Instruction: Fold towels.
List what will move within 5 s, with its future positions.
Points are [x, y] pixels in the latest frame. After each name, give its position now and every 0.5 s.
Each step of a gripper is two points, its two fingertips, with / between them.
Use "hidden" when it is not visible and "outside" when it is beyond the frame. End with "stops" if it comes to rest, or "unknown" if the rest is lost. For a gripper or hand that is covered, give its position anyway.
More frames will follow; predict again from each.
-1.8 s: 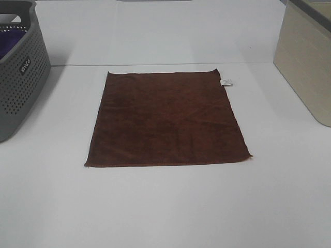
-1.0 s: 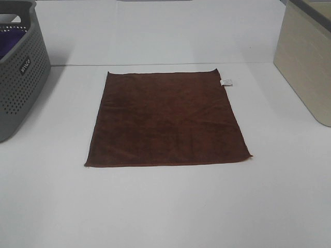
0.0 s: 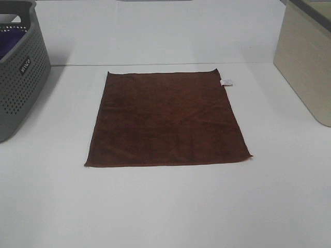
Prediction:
left gripper: outside outside outside outside outside outside outside outside [23, 146]/[1, 166] [59, 147]/[27, 167] [82, 138]/[55, 156]
right gripper: outside outside outside outside outside outside outside outside [282, 115]/[319, 126] [260, 112]/[290, 127] [248, 117]/[272, 134]

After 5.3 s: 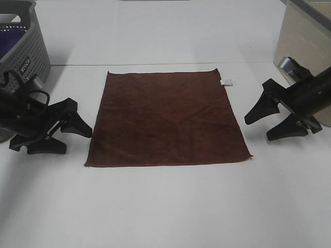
brown towel: [167, 120] [167, 121] [168, 124] [164, 130] [162, 130] [160, 118] [159, 115] [158, 114] [158, 114] [158, 114] [150, 115]
left gripper: [92, 133]/[66, 149] [121, 130]/[100, 145] [114, 153]/[111, 156] [105, 156]/[102, 159] [100, 144]/[98, 146] [103, 108]/[98, 111] [108, 99]/[99, 105] [111, 97]/[94, 104] [109, 102]/[82, 110] [112, 108]/[92, 115] [98, 114]/[93, 116]
right gripper: [245, 120]/[267, 136] [217, 125]/[236, 137] [230, 142]/[232, 144] [233, 140]/[235, 142] [234, 131]/[236, 133] [223, 96]/[227, 100] [215, 94]/[223, 99] [214, 90]/[228, 97] [221, 85]/[246, 95] [221, 84]/[248, 95] [221, 83]/[248, 94]

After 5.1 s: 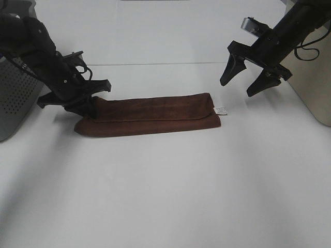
brown towel: [149, 116] [123, 108] [147, 110] [150, 111] [153, 113] [155, 114] stops
left gripper: [96, 115]/[93, 116] [91, 78]/[88, 79] [160, 88]/[156, 89] [149, 77]/[136, 83] [138, 66]/[116, 76] [128, 56]/[97, 70] outside outside outside outside outside
right gripper: [221, 83]/[248, 94] [219, 80]/[245, 92] [216, 78]/[242, 92] [194, 77]/[216, 94] [172, 77]/[191, 95] [153, 75]/[169, 95] [177, 59]/[201, 74] [201, 43]/[232, 53] outside outside outside

